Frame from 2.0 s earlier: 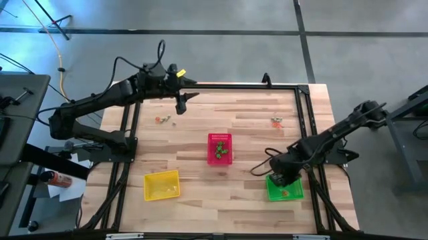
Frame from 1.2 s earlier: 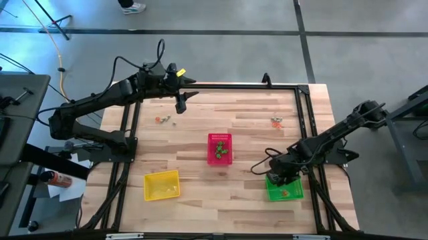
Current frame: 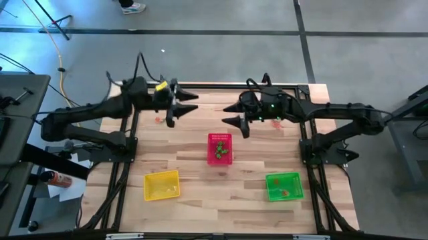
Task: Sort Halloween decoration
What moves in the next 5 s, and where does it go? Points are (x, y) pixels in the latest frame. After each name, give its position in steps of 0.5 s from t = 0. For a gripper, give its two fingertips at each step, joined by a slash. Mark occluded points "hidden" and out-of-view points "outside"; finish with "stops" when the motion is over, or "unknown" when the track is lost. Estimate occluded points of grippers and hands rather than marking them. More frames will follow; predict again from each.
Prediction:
robot's left gripper: (199, 97)/(199, 106) (200, 98)/(200, 106) (170, 99)/(177, 103) (154, 115)/(159, 120) (154, 117)/(158, 122) (155, 115)/(159, 121) (156, 115)/(160, 121) (156, 116)/(160, 121) (155, 118)/(160, 123) stops

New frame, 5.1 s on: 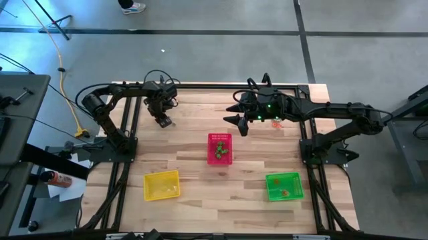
small orange pumpkin: hidden hidden hidden hidden hidden hidden (207, 107) (209, 111) (212, 115) stops
robot's left gripper: (154, 120)/(158, 124) (155, 120)/(158, 125) (156, 122)/(157, 124) (156, 116)/(158, 118) (166, 106)/(168, 108) (191, 98)/(192, 100) (208, 106)/(207, 107) (213, 113)/(213, 115) stops
robot's right gripper: (224, 118)/(227, 110) (224, 118)/(227, 111) (225, 119)/(227, 111) (225, 119)/(228, 111) (225, 117)/(227, 109) (233, 107)/(235, 98) (224, 119)/(225, 108) (214, 118)/(215, 106) (213, 121)/(212, 109) (209, 125)/(207, 113) (208, 121)/(208, 116)

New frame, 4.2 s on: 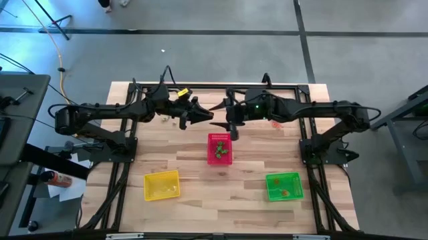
small orange pumpkin: (213, 116) (214, 114) (214, 113) (214, 111) hidden hidden hidden hidden hidden hidden (280, 185)
robot's left gripper: (213, 115)/(213, 117) (213, 116)/(212, 118) (213, 117)/(212, 118) (206, 104)/(204, 107) (197, 102)/(198, 106) (196, 104)/(198, 106) (196, 104)/(197, 106) (196, 104)/(198, 106) (197, 104)/(198, 106) (201, 99)/(200, 102) (204, 104)/(203, 111)
robot's right gripper: (211, 124)/(209, 111) (209, 124)/(207, 114) (208, 120)/(208, 116) (212, 113)/(212, 109) (244, 128)/(244, 124) (275, 189)/(276, 187) (281, 187)/(285, 187) (282, 188)/(286, 187) (281, 192)/(290, 189) (260, 130)/(263, 126) (242, 113)/(245, 104)

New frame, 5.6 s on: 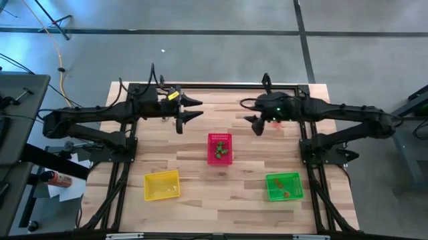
small orange pumpkin: (279, 126) hidden hidden hidden hidden hidden hidden (231, 111) hidden hidden hidden
robot's left gripper: (202, 103)/(203, 111) (200, 98)/(202, 105) (200, 98)/(202, 105) (200, 98)/(202, 105) (200, 98)/(202, 105) (196, 92)/(198, 99) (198, 94)/(199, 100) (210, 108)/(210, 114) (210, 106)/(210, 113) (208, 98)/(209, 105) (208, 97)/(208, 103)
robot's right gripper: (246, 118)/(251, 110) (276, 125)/(285, 122) (277, 129)/(283, 124) (275, 130)/(280, 125) (277, 129)/(278, 127) (269, 125)/(271, 124) (238, 113)/(238, 111) (229, 113)/(229, 111) (229, 118)/(229, 115) (261, 176)/(262, 174) (286, 194)/(288, 192)

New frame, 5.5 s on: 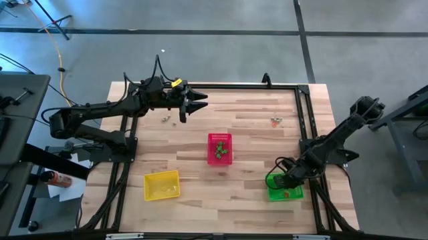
robot's left gripper: (208, 97)/(208, 103) (208, 97)/(208, 103) (206, 96)/(206, 102) (199, 93)/(198, 99) (203, 97)/(203, 105) (208, 102)/(208, 110) (208, 102)/(208, 110) (208, 102)/(208, 110) (207, 104)/(208, 112) (206, 100)/(207, 108) (206, 100)/(207, 107)
robot's right gripper: (286, 187)/(289, 187) (284, 186)/(291, 185) (277, 181)/(282, 177) (244, 137)/(247, 129) (222, 118)/(222, 108) (222, 118)/(222, 108) (222, 113)/(225, 105) (262, 120)/(271, 118) (269, 126)/(278, 125) (268, 124)/(276, 124) (267, 122)/(276, 123)

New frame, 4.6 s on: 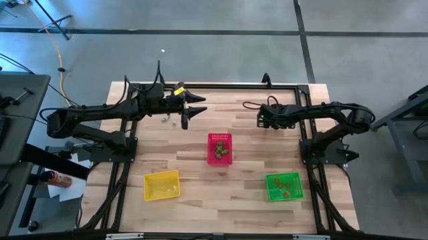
robot's left gripper: (206, 100)/(207, 107) (206, 100)/(207, 107) (206, 100)/(207, 107) (206, 100)/(207, 108) (206, 100)/(207, 108) (205, 99)/(207, 106) (205, 99)/(207, 106) (207, 106)/(208, 112) stops
robot's right gripper: (267, 123)/(276, 124) (268, 122)/(276, 123) (271, 123)/(275, 124) (270, 124)/(273, 124) (264, 119)/(267, 119) (256, 105)/(258, 105) (253, 104)/(254, 103) (247, 111)/(247, 108) (246, 114)/(246, 111) (252, 154)/(251, 153) (274, 189)/(276, 188)

